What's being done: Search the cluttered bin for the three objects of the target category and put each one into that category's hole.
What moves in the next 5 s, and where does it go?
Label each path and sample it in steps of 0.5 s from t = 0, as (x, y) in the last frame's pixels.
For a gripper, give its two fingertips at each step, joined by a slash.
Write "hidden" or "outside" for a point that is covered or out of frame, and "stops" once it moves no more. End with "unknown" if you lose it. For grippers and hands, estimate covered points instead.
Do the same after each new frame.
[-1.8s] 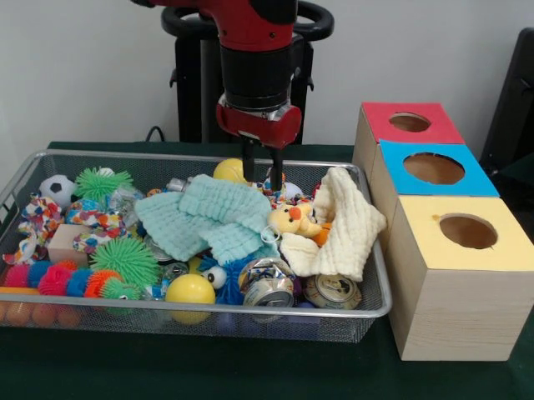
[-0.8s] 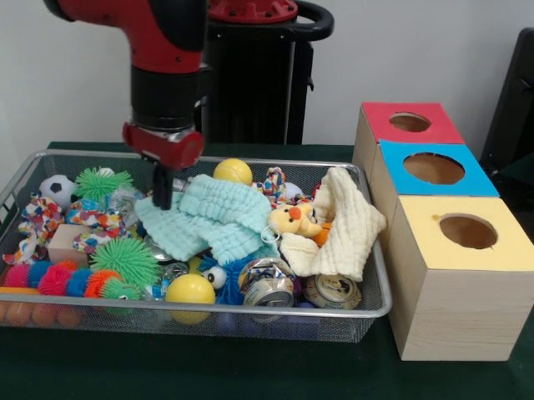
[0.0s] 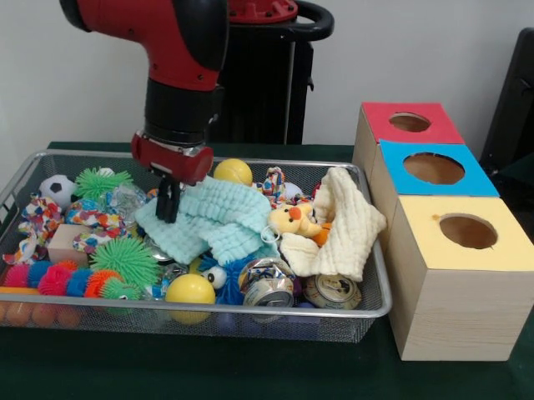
yellow plush duck: (294, 220) (294, 220) (294, 220) (294, 220) (294, 220) (294, 220) (294, 220) (304, 213) (314, 206) (325, 186) (327, 134)
gripper: (162, 217)/(162, 217) (190, 216)/(190, 216) (207, 216)/(207, 216) (228, 215)/(228, 215) (270, 223)/(243, 212) (282, 225)/(256, 213) (286, 228)/(262, 215) (295, 224)/(275, 212) (311, 212)/(307, 210) (320, 200)/(316, 198) (322, 142)/(318, 140)

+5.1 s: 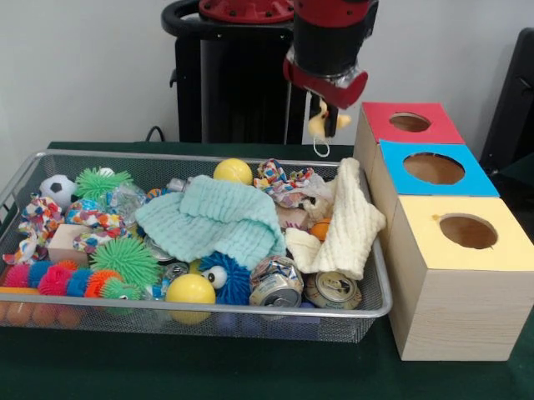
yellow plush duck: (326, 122) (311, 92) (338, 77) (366, 84) (375, 105) (377, 125) (384, 127) (391, 123) (401, 115) (409, 112) (395, 126)
gripper: (319, 129)/(315, 126) (302, 96)/(297, 93) (330, 85)/(325, 83) (360, 89)/(354, 87) (367, 113)/(362, 111) (369, 133)/(364, 131) (375, 135)/(370, 133) (381, 131)/(377, 129) (396, 120)/(392, 118) (400, 120)/(395, 118) (383, 135)/(380, 133)

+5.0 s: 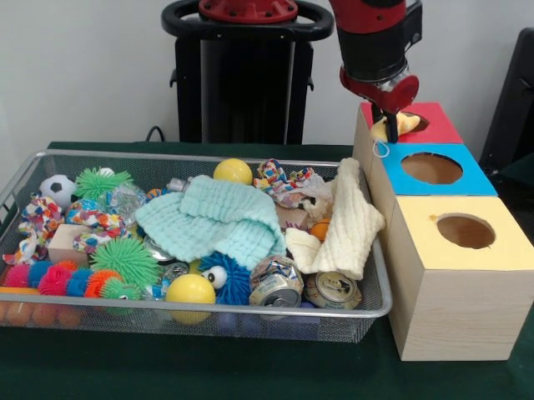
yellow plush duck: (395, 126) (396, 125) (414, 114) (425, 103) (413, 101) (406, 102) (406, 102) (404, 103) (404, 105) (401, 107) (399, 108)
gripper: (383, 135)/(380, 133) (387, 134)/(383, 132) (401, 127)/(397, 126) (425, 106)/(420, 105) (405, 108)/(401, 107) (398, 110)/(394, 109) (399, 111)/(394, 110) (398, 112)/(393, 111) (397, 114)/(392, 112) (393, 116)/(389, 114) (391, 119)/(386, 117)

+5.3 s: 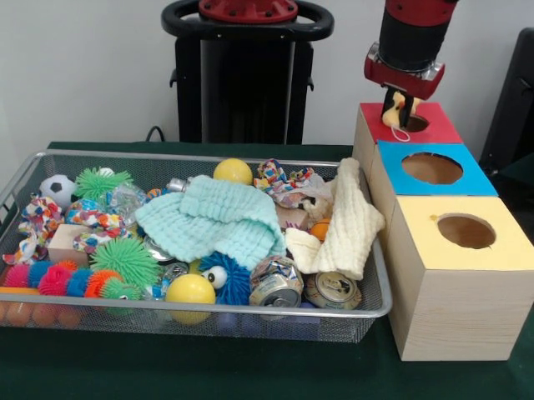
gripper: (390, 121)/(386, 119) (391, 122)/(386, 120) (391, 122)/(386, 121) (394, 129)/(370, 119) (394, 129)/(370, 119) (394, 129)/(370, 119) (393, 125)/(369, 114) (359, 120)/(334, 109) (355, 109)/(329, 99) (362, 103)/(335, 93) (378, 106)/(351, 96)

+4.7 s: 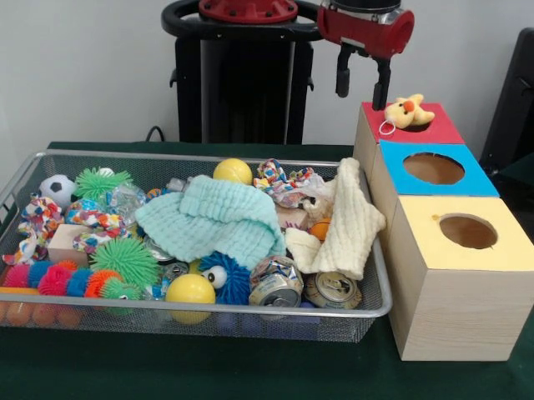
gripper: (367, 103)/(340, 93) (385, 107)/(359, 97) (382, 103)/(382, 103) (391, 100)/(391, 100) (401, 98)/(401, 98) (399, 103)/(399, 103) (392, 113)/(392, 113) (394, 124)/(394, 124) (394, 126)/(394, 126) (393, 125)/(393, 125) (392, 93)/(392, 93)

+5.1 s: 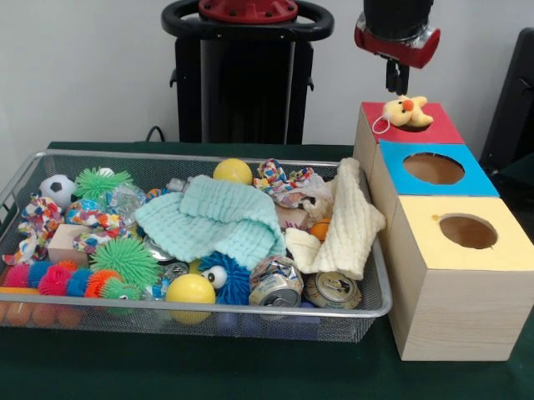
gripper: (392, 89)/(392, 89) (380, 81)/(380, 81) (377, 85)/(377, 85) (381, 92)/(381, 92) (393, 90)/(393, 90) (405, 89)/(405, 89) (402, 103)/(402, 103) (389, 125)/(389, 125) stops

